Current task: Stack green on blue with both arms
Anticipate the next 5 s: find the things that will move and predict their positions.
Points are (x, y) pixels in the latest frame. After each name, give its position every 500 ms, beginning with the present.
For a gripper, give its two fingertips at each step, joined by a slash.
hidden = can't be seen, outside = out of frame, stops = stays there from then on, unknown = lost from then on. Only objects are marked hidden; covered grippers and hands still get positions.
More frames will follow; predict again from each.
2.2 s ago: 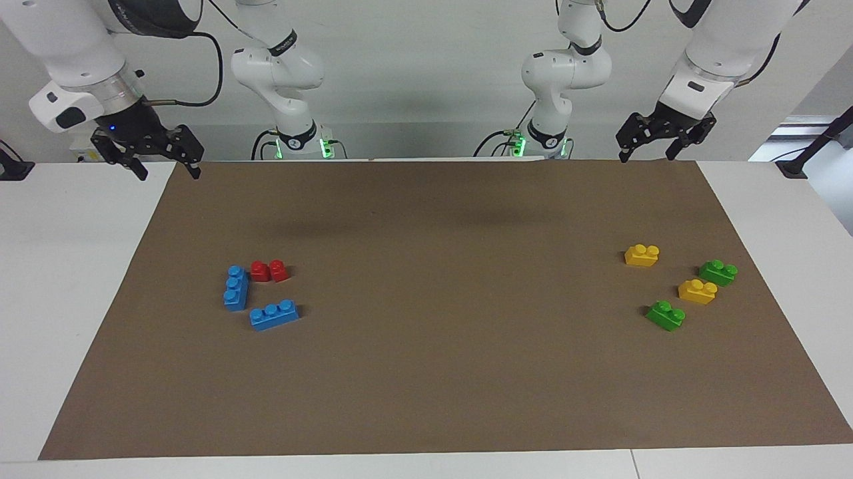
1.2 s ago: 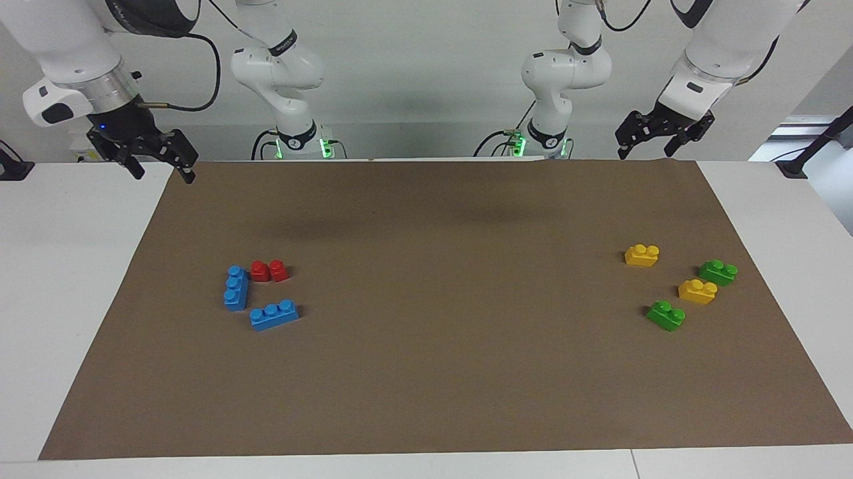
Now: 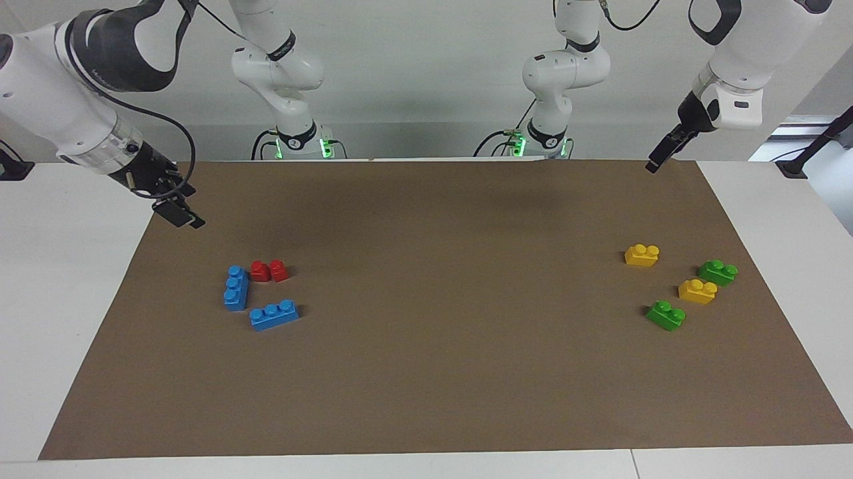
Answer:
robot's left gripper: (654, 169)/(677, 148) (658, 201)/(674, 178) (662, 246)/(675, 223) (671, 277)/(683, 251) (675, 301)/(687, 274) (685, 313)/(696, 286) (687, 329)/(697, 302) (680, 334)/(690, 307) (672, 334)/(682, 309) (671, 332)/(679, 313) (673, 329)/(677, 319)
robot's right gripper: (192, 195)/(201, 224) (197, 210)/(202, 241) (209, 238)/(213, 270) (227, 265)/(228, 300) (234, 279)/(235, 314) (250, 277)/(254, 311) (250, 280)/(255, 313) (247, 288)/(251, 320) (256, 293)/(261, 325) (257, 295)/(262, 326) (255, 307)/(258, 322)

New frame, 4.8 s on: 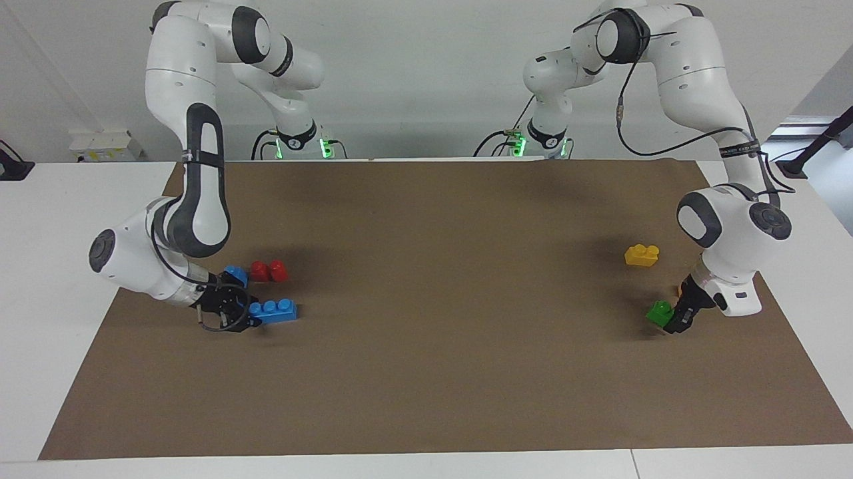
long blue brick: (273, 311) (277, 306) (298, 300) (347, 283) (396, 266) (426, 256) (432, 254) (438, 251) stops
green brick: (662, 314) (662, 313) (655, 307) (632, 290) (609, 273) (559, 259) (496, 247) (457, 232) (452, 230) stops
robot's left gripper: (672, 331)/(678, 316) (674, 329)/(678, 320) (671, 321)/(676, 311) (664, 300)/(666, 289) (639, 287)/(636, 274) (572, 267)/(567, 255) (496, 258)/(493, 247) (463, 242)/(462, 231) (463, 241)/(462, 230) (461, 242)/(460, 232) (456, 240)/(455, 230)
robot's right gripper: (255, 303)/(259, 324) (255, 309)/(258, 320) (276, 310)/(279, 321) (308, 294)/(310, 306) (380, 258)/(384, 270) (404, 256)/(405, 267) (416, 249)/(418, 260) stops

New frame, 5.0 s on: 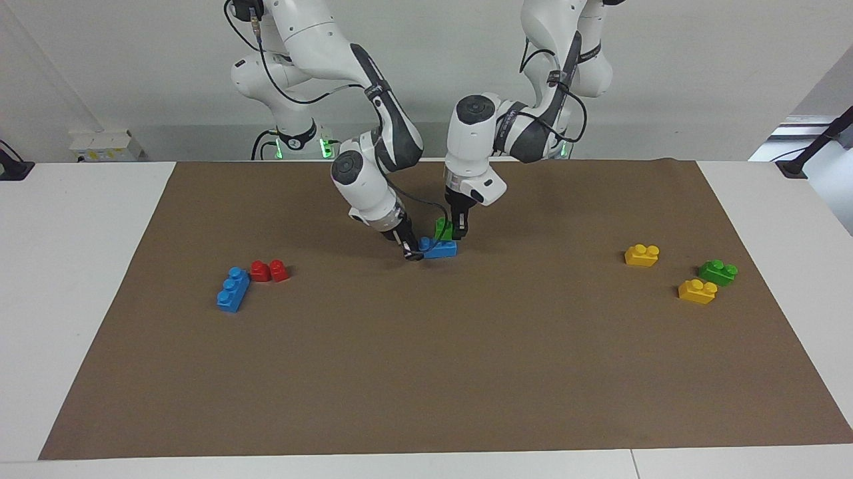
robot's left gripper: (456, 241)/(455, 231) (458, 244)/(457, 235) (452, 246)/(451, 236) (452, 247)/(451, 238) (452, 253)/(450, 228) (453, 252)/(451, 226) (486, 259)/(480, 233) (537, 274)/(529, 246) (573, 280)/(569, 251) (606, 275)/(617, 247) (626, 259)/(653, 238)
robot's right gripper: (418, 249)/(421, 258) (418, 249)/(421, 258) (418, 249)/(421, 258) (417, 249)/(421, 258) (413, 242)/(420, 263) (384, 247)/(391, 272) (318, 241)/(335, 264) (255, 225)/(289, 232) (213, 194)/(258, 189) (180, 182)/(229, 178) (179, 182)/(227, 178)

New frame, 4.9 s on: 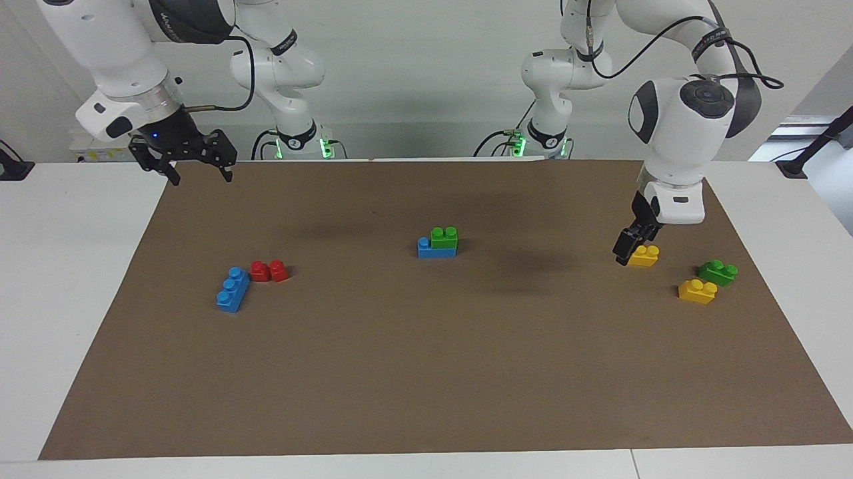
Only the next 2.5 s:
robot's left gripper: (625, 262)/(649, 239) (636, 240)/(673, 225) (653, 207)/(696, 199) (645, 192)/(686, 187) stops

